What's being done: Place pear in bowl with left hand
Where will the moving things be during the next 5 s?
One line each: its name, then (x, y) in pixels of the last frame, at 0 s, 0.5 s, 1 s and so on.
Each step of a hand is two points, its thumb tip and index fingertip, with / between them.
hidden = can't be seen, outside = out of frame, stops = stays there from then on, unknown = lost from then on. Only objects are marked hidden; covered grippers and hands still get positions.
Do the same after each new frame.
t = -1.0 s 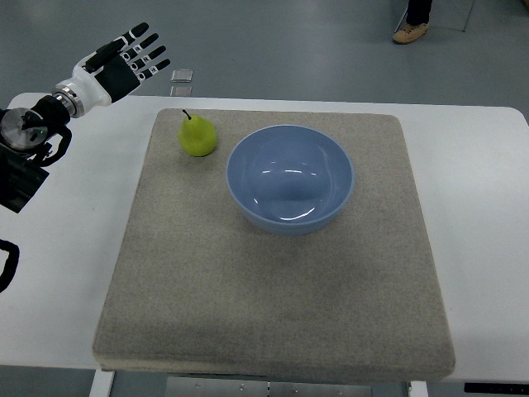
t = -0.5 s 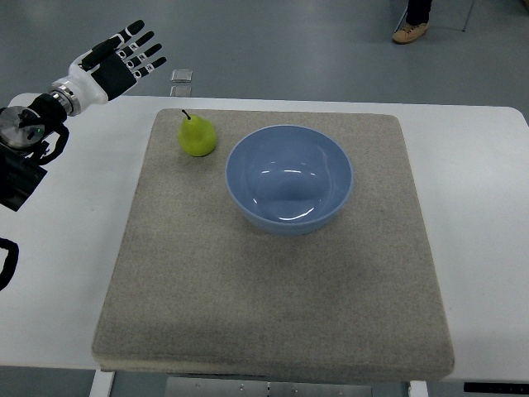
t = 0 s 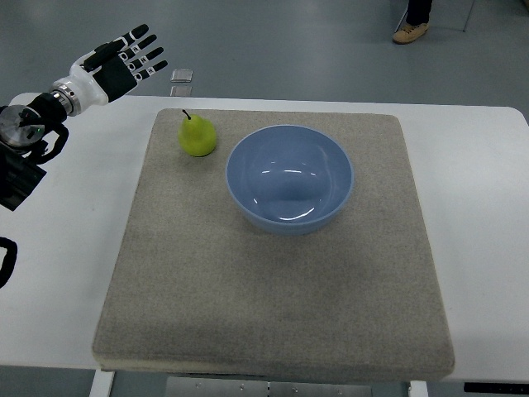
green pear: (198, 136) (198, 136) (198, 136) (198, 136) (198, 136) (198, 137) (197, 137) (191, 110) (198, 95) (245, 119) (277, 161)
black and white robot hand: (146, 27)/(147, 26) (171, 70)/(164, 46) (162, 93)/(172, 40) (160, 128)/(184, 73) (185, 145)/(209, 94) (188, 151)/(211, 108) (190, 157)/(211, 120) (184, 132)/(206, 93) (190, 119)/(217, 79) (231, 144)/(270, 105) (261, 178)/(306, 143)

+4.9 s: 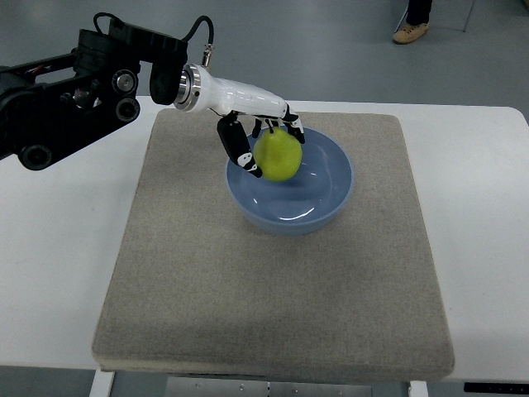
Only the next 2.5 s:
green pear: (277, 155) (277, 180) (286, 192) (298, 189) stops
black and white robot hand: (260, 175)/(303, 142) (263, 186)/(313, 144) (265, 167)/(309, 114) (249, 85)/(262, 32) (198, 37)/(196, 7) (159, 32)/(167, 21)

